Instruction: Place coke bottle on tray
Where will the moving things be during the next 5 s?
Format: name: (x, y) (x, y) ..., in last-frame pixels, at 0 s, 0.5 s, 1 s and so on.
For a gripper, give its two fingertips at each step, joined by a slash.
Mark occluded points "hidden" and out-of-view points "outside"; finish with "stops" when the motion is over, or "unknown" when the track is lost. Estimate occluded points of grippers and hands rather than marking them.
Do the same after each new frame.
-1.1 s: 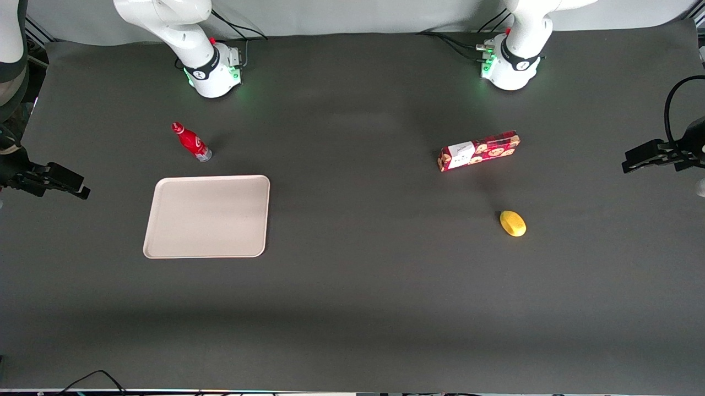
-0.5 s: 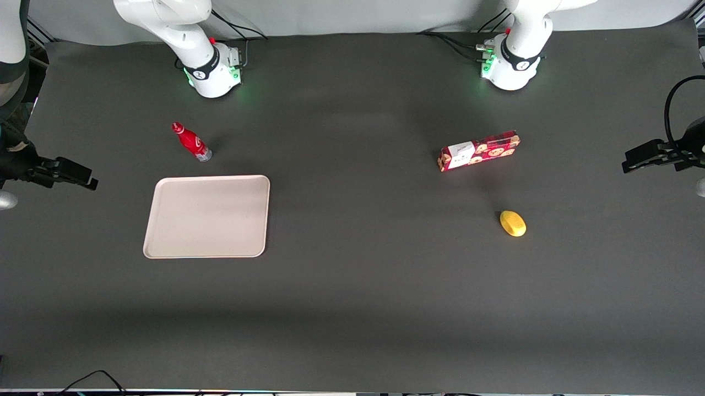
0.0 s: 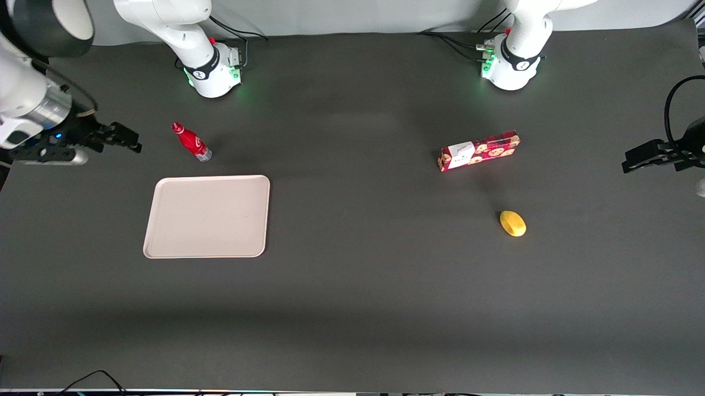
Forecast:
red coke bottle: (193, 143) (193, 143) (193, 143) (193, 143) (193, 143) (194, 144) (192, 143) (187, 143) (155, 163) (147, 181) (149, 198)
gripper: (106, 148)/(140, 148) (147, 134)/(178, 133) (160, 131)/(189, 129) (164, 130)/(192, 128) (167, 130)/(193, 128) (171, 130)/(191, 129) (177, 131)/(187, 131) (171, 129)/(180, 129) (134, 143)/(145, 142) (115, 182)/(126, 181) (123, 205)/(134, 203)

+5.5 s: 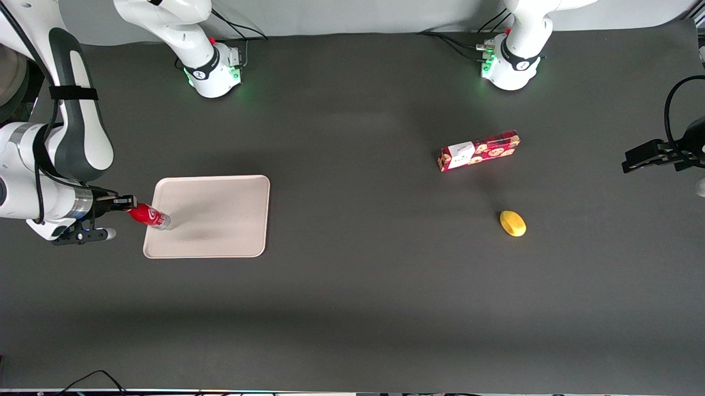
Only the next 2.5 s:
gripper: (126, 207)/(136, 206) (130, 210)/(140, 208) (117, 212)/(145, 209) (67, 211)/(103, 207) (6, 197)/(50, 195) (17, 201)/(60, 201)

